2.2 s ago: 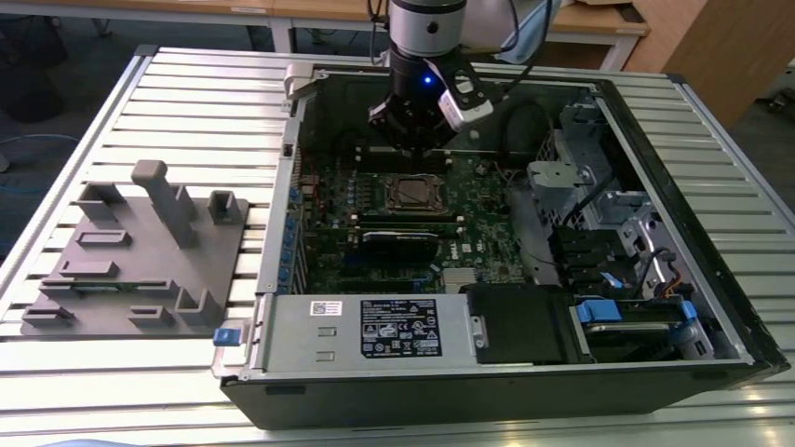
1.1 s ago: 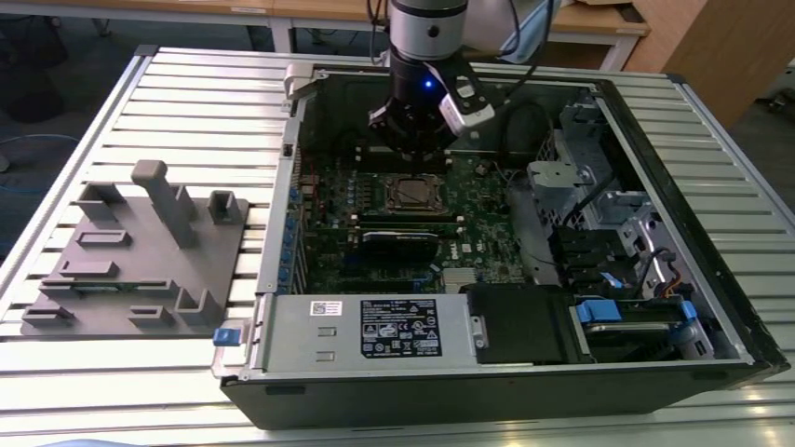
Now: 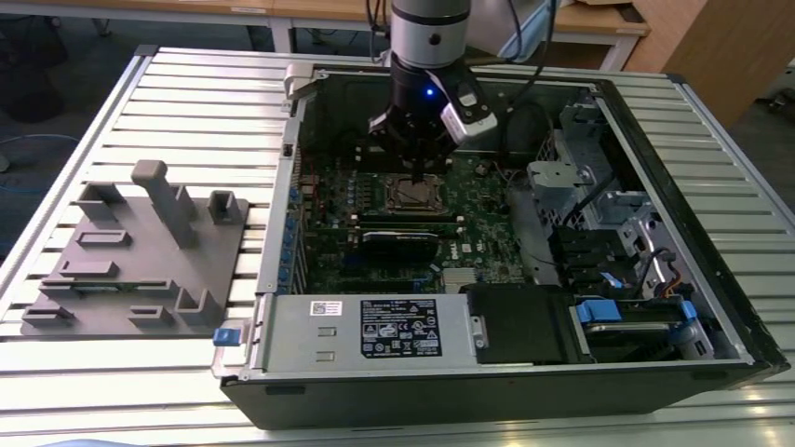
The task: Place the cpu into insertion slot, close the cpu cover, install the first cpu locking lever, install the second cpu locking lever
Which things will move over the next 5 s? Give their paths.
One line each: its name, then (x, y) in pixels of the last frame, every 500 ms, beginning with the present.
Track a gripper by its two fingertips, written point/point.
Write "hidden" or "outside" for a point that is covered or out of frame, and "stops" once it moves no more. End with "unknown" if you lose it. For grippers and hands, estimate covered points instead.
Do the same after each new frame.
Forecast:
gripper: (418, 181)/(418, 181) (418, 183)/(418, 184) (418, 184)/(418, 184) (418, 185)/(418, 185) (416, 186)/(416, 186) (415, 188)/(414, 188) (412, 189)/(412, 189) (410, 191)/(410, 191) stops

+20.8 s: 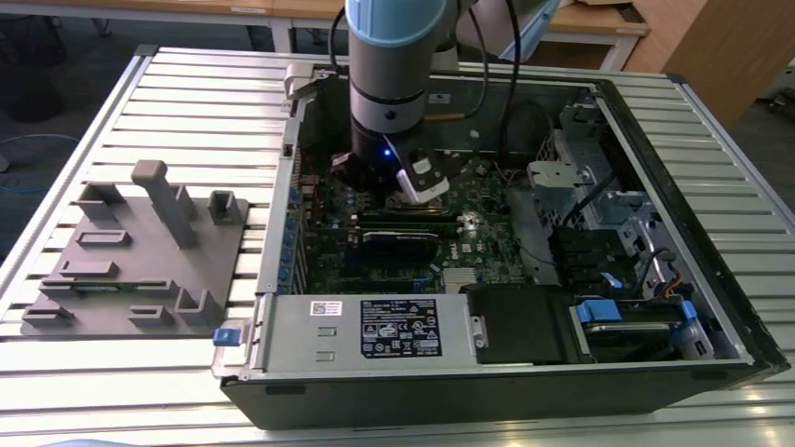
gripper: (382, 205)/(382, 205) (383, 202)/(382, 202) (383, 206)/(383, 206) (385, 206)/(385, 206) (392, 206)/(392, 206) (400, 206)/(399, 206) (407, 205)/(407, 205) (408, 201)/(408, 201) (408, 195)/(408, 195) (409, 191)/(409, 191) (415, 191)/(415, 191)

